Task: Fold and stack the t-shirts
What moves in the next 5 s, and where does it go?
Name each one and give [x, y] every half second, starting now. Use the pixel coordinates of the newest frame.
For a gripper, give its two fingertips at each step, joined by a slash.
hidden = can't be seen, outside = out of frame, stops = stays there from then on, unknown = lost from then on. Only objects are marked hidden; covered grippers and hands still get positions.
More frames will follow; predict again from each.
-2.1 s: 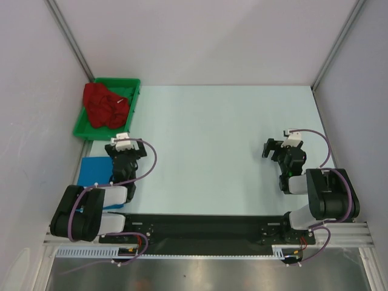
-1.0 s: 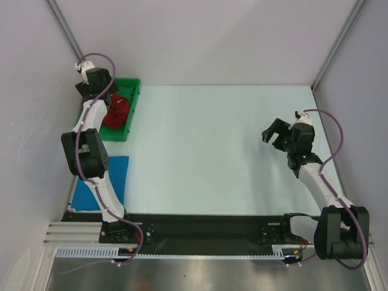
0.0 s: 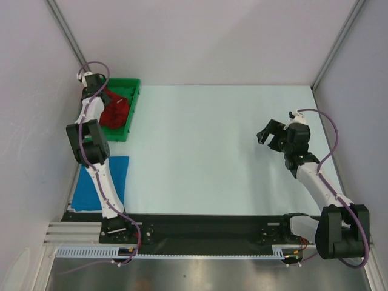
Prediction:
red t-shirt: [106, 107] [109, 102] [147, 94] [172, 131] [198, 168] [204, 179] [203, 179] [203, 179] [203, 179] [205, 179] [208, 179]
robot's left gripper: [102, 104]/[104, 104] [110, 81]/[110, 81] [133, 17]/[133, 17] [191, 131]/[206, 134] [178, 166]/[187, 168] [160, 170]/[169, 169] [127, 164]/[136, 160] [120, 165]/[129, 160] [119, 165]/[129, 160] [124, 165]/[139, 158] [156, 158]/[172, 155]
robot's right gripper: [258, 134]/[275, 140] [242, 134]/[260, 138] [243, 134]/[262, 136] [243, 145]/[261, 145] [221, 163]/[237, 161] [195, 159]/[209, 150] [181, 190]/[185, 187] [173, 196]/[178, 192] [176, 193]/[176, 193] [180, 187]/[180, 187] [215, 153]/[215, 153]

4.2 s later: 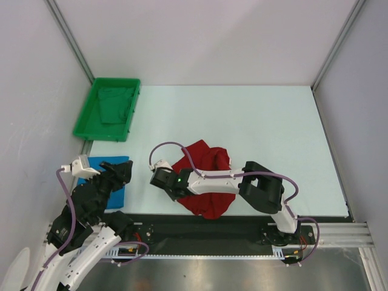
red t-shirt: [203, 179] [206, 179] [210, 179] [212, 179] [213, 178] [214, 178] [228, 167] [253, 167] [252, 158] [250, 153] [248, 154]
robot's left gripper: [120, 166]/[130, 160] [146, 162]/[163, 158] [171, 159]/[182, 158] [177, 165]/[188, 165] [182, 167]/[186, 167] [182, 167]/[182, 167] [149, 141]/[149, 141] [141, 152]/[141, 152] [164, 155]/[170, 154] [167, 164]/[181, 163] [207, 139]/[224, 144]
robot's right gripper: [176, 193]/[176, 193] [196, 161]/[196, 161] [245, 136]/[245, 136] [265, 140]/[265, 140] [268, 142]/[268, 142] [270, 142]/[270, 142] [303, 123]/[303, 123] [311, 97]/[311, 97] [304, 85]/[304, 85] [283, 83]/[295, 90] [271, 133]/[283, 139]

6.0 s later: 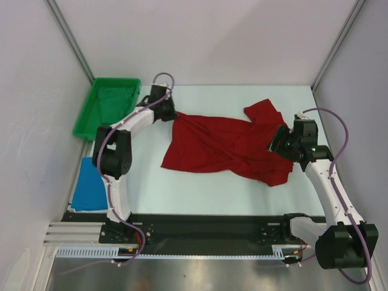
red t-shirt: [233, 144] [223, 136] [221, 134] [221, 134] [221, 134] [221, 134] [221, 134] [221, 134] [221, 134] [222, 132] [229, 120]
robot's left gripper: [178, 118]/[178, 118] [151, 114]/[162, 109] [159, 155]/[168, 152] [162, 163]/[170, 160] [163, 163]/[170, 160] [163, 163]/[170, 160] [154, 164]/[164, 158] [142, 163]/[148, 158] [143, 164]/[149, 158] [146, 158]/[147, 157] [140, 132]/[140, 132]
robot's right gripper: [267, 147]/[280, 153] [264, 154]/[276, 160] [272, 168]/[276, 172] [271, 165]/[275, 168] [268, 163]/[271, 166] [269, 162]/[270, 163] [270, 160]/[270, 160] [274, 152]/[274, 152] [274, 154]/[274, 154] [274, 154]/[274, 154] [291, 120]/[291, 120]

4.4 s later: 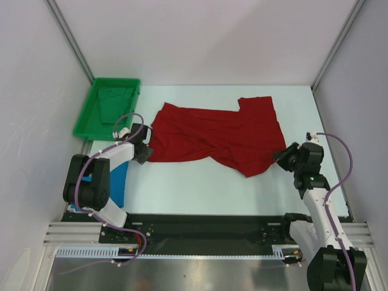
red t-shirt: [221, 134] [228, 121] [226, 110] [194, 119] [211, 156] [212, 109] [215, 89] [215, 137] [207, 180] [217, 169] [221, 166]
robot's left gripper: [145, 160]/[148, 156] [144, 147]/[144, 147] [115, 74]/[115, 74] [15, 54]/[15, 54] [86, 42]/[86, 42] [66, 28]/[66, 28] [106, 38]/[106, 38] outside [97, 54]/[97, 54] [164, 105]/[164, 105] [172, 86]/[172, 86]
robot's right gripper: [274, 154]/[274, 154] [284, 134]/[284, 134] [332, 74]/[332, 74] outside [376, 61]/[376, 61] [383, 50]/[383, 50] [356, 43]/[356, 43] outside [363, 76]/[363, 76] [301, 118]/[301, 118] [298, 115]/[298, 115]

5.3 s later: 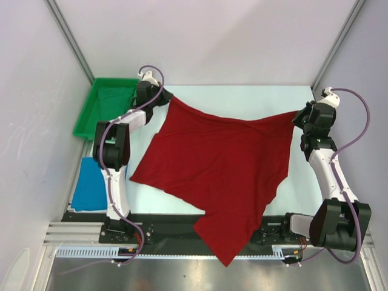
red t-shirt: [221, 165] [228, 134] [221, 102] [207, 130] [215, 143] [222, 137] [220, 135] [220, 137] [219, 140] stops
robot's left gripper: [172, 94]/[172, 94] [142, 43]/[142, 43] [72, 38]/[72, 38] [44, 64]/[44, 64] [70, 65]/[70, 65] [152, 74]/[152, 74] [162, 83]/[162, 83] [158, 85]/[158, 85] [162, 105]/[162, 105] [160, 103]/[160, 103] [158, 112]/[158, 112]
robot's right gripper: [299, 112]/[299, 112] [336, 65]/[336, 65] outside outside outside [298, 69]/[298, 69] [282, 78]/[282, 78] [284, 92]/[284, 92] [285, 108]/[285, 108] [287, 114]/[287, 114] [286, 121]/[286, 121]

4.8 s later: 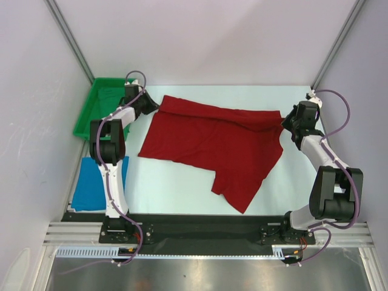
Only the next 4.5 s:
robot's left gripper: [159, 107]/[159, 107] [158, 114]/[158, 114] [156, 113]/[156, 113] [154, 111]/[154, 111] [155, 104]/[155, 104] [157, 84]/[157, 84] [160, 82]/[160, 82] [157, 99]/[157, 99] [156, 106]/[156, 106] [157, 111]/[157, 111]
robot's right gripper: [286, 120]/[286, 120] [285, 125]/[285, 125] [284, 130]/[284, 130] [281, 136]/[281, 136] [284, 129]/[284, 129] [289, 95]/[289, 95] [288, 83]/[288, 83] [286, 103]/[286, 103] [284, 115]/[284, 115] [282, 125]/[282, 125]

